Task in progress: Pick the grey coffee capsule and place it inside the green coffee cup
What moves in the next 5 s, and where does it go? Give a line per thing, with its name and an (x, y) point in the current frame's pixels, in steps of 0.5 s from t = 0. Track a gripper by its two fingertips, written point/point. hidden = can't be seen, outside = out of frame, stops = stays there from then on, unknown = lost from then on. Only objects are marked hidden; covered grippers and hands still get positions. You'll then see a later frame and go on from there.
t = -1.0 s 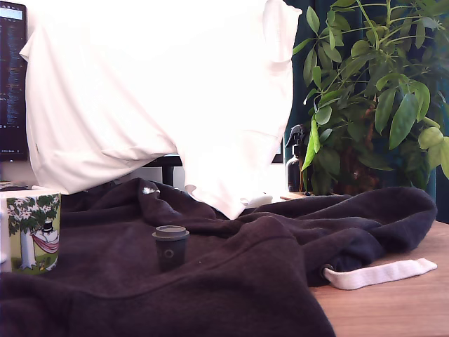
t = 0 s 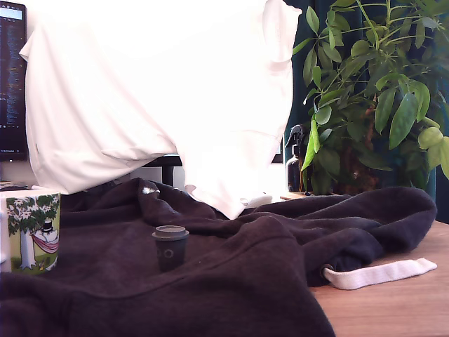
grey coffee capsule: (170, 248) (170, 248) (170, 248) (170, 248) (170, 248) (170, 248) (168, 248) (136, 220) (83, 173) (41, 136) hidden
gripper: outside outside (123, 72)/(123, 72) (180, 175)/(180, 179) (180, 223)/(183, 239) (186, 239)/(189, 252) (184, 256)/(185, 264) (181, 198)/(184, 198) (86, 182)/(91, 178) (39, 149)/(48, 144) (30, 150)/(45, 144)

